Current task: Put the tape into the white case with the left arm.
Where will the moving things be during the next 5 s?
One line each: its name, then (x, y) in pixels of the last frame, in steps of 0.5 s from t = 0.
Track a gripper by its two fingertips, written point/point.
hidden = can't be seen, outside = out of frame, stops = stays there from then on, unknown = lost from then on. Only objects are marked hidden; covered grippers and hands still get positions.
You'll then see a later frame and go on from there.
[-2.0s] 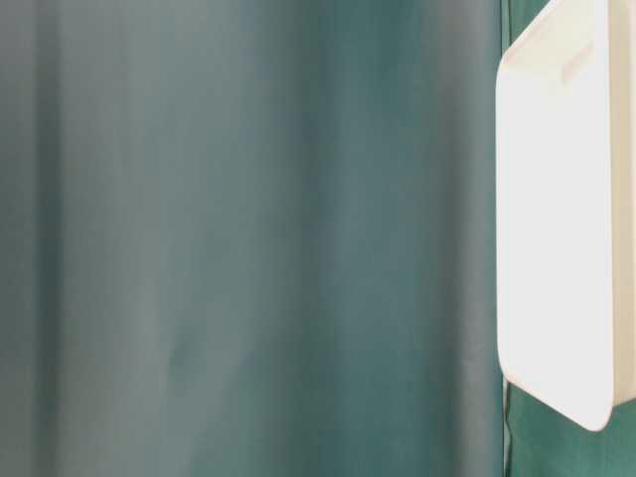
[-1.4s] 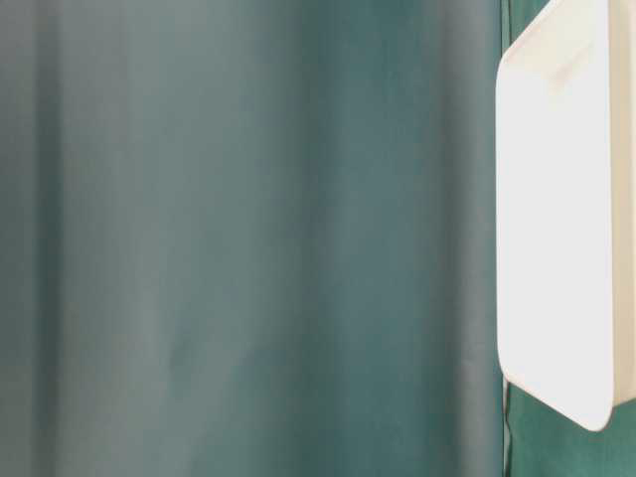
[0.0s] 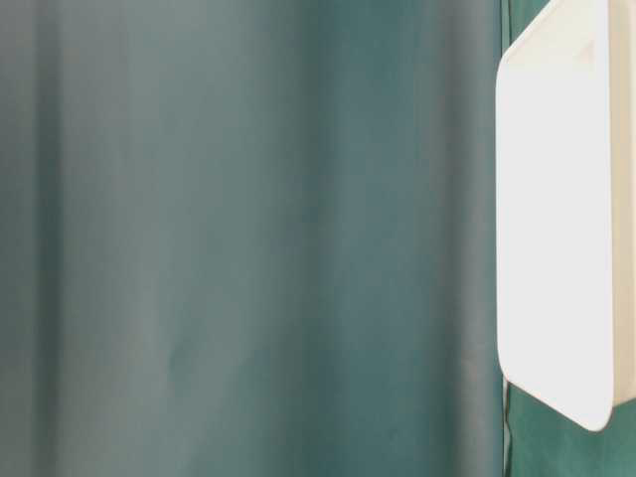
black and teal gripper: outside outside outside outside outside outside outside outside outside (634, 323)/(634, 407) (634, 304)/(634, 360)

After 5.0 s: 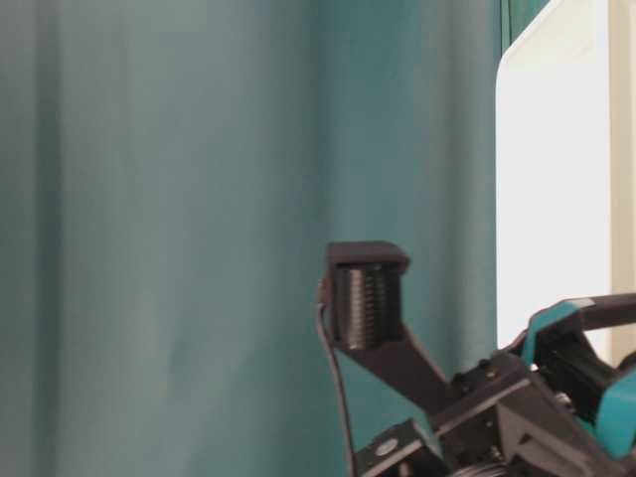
white tape roll: hidden hidden hidden (615, 282) (569, 318) (519, 333) (508, 335) (515, 327) (535, 315) (555, 304) (555, 304)
black and teal gripper: (634, 303)/(634, 358) (634, 293)/(634, 342) (634, 289)/(634, 306) (616, 288)/(628, 303) (564, 313)/(607, 325) (513, 326)/(553, 334) (504, 328)/(538, 333) (514, 319)/(542, 323) (501, 315)/(536, 318) (478, 314)/(522, 318) (472, 349)/(519, 370)

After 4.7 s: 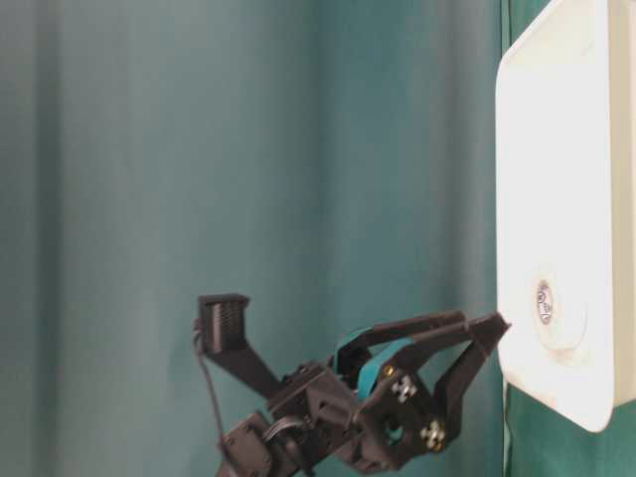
black and teal gripper: (464, 316)/(510, 325) (477, 369)/(524, 398) (489, 415)/(537, 460) outside outside outside (634, 425)/(634, 475) (634, 403)/(634, 466) (634, 363)/(634, 446) (634, 367)/(634, 435) (634, 390)/(634, 420)

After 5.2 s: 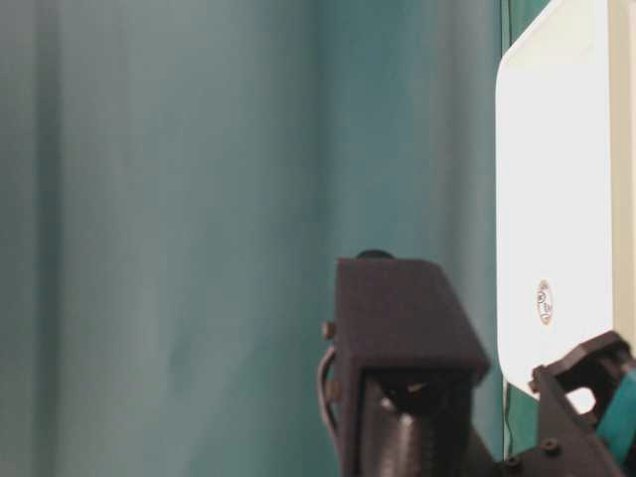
blue tape roll: hidden hidden hidden hidden (547, 336) (554, 329) (592, 324) (595, 319) stops
black and teal gripper: (634, 393)/(634, 417) (634, 387)/(634, 422) (592, 365)/(600, 392) (547, 343)/(565, 361) (503, 320)/(530, 331) (513, 316)/(539, 324) (511, 315)/(547, 327) (515, 323)/(567, 336) (491, 368)/(550, 407) (514, 443)/(580, 465) outside

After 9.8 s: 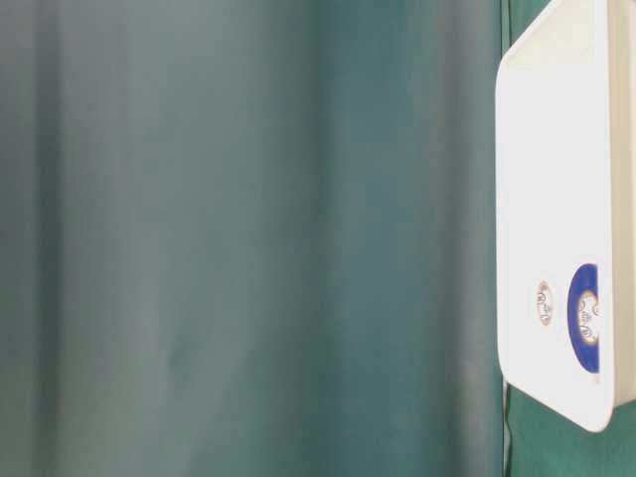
yellow tape roll: hidden hidden (621, 475) (583, 394) (535, 293) (521, 243) (540, 229) (587, 207) (589, 197) (591, 188) (589, 188)
black and teal gripper: outside outside outside (523, 346)/(564, 380) (487, 269)/(523, 285) (480, 229)/(514, 237) (492, 220)/(528, 227) (488, 231)/(541, 243) (477, 296)/(531, 322) (466, 360)/(521, 401) outside

